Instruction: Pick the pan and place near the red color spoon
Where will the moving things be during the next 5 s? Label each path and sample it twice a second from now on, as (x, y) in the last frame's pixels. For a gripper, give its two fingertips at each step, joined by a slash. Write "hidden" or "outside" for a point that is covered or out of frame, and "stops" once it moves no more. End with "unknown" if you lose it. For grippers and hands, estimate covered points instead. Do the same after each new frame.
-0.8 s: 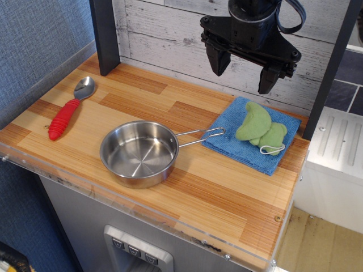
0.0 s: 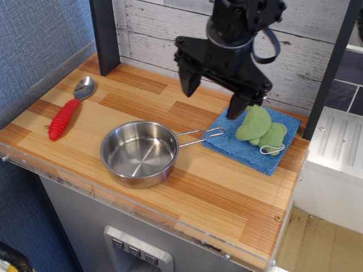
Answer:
small steel pan: (142, 153) (142, 153) (143, 154) (142, 154) (140, 151) (145, 147) (131, 125) (118, 98) (119, 86) (122, 84) (126, 87)
black robot gripper: (188, 96)/(230, 118) (164, 127)/(203, 155) (162, 151)/(197, 178) (153, 162)/(182, 185) (157, 169)/(166, 178) (160, 166)/(169, 175) (147, 143)/(155, 152) (135, 116)/(144, 125) (134, 102)/(142, 110) (136, 97)/(148, 109) (138, 97)/(157, 115)

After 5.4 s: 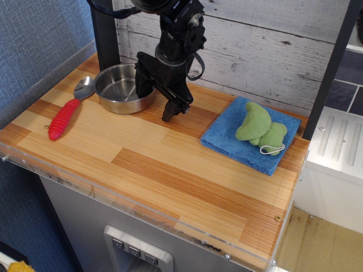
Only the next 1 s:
black robot gripper: (140, 97)/(165, 120) (136, 80)/(164, 103) (131, 63)/(163, 86)

